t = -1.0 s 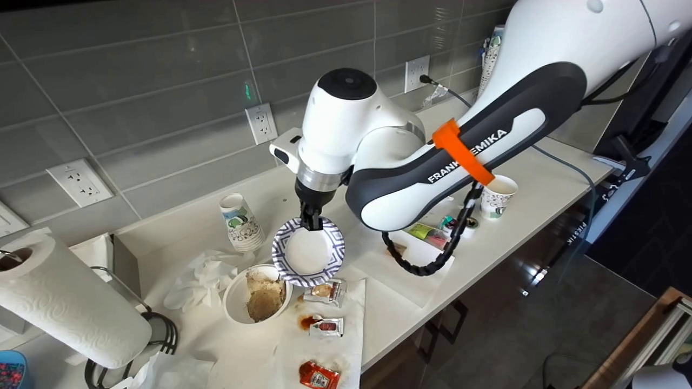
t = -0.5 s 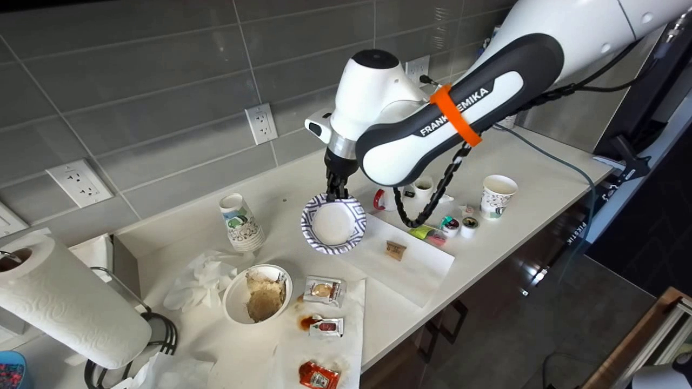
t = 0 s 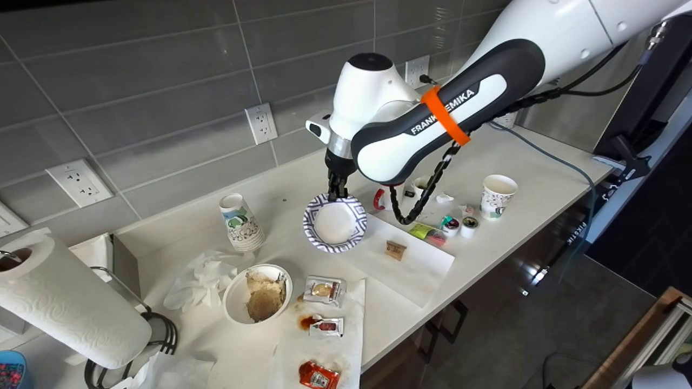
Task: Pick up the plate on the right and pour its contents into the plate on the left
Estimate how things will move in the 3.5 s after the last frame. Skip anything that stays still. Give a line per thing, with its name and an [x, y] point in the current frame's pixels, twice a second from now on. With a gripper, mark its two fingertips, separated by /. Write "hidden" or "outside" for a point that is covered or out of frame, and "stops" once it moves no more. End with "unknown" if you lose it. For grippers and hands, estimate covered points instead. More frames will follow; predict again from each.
blue patterned paper bowl: [335, 223] [330, 230] [325, 237] [319, 244] [311, 243] stops
gripper: [332, 197]/[333, 199] [346, 201]/[346, 204] [339, 213]/[339, 215] [323, 221]/[322, 223] [316, 221]/[316, 223] [319, 211]/[315, 223] [325, 193]/[315, 214] [316, 179]/[303, 201]

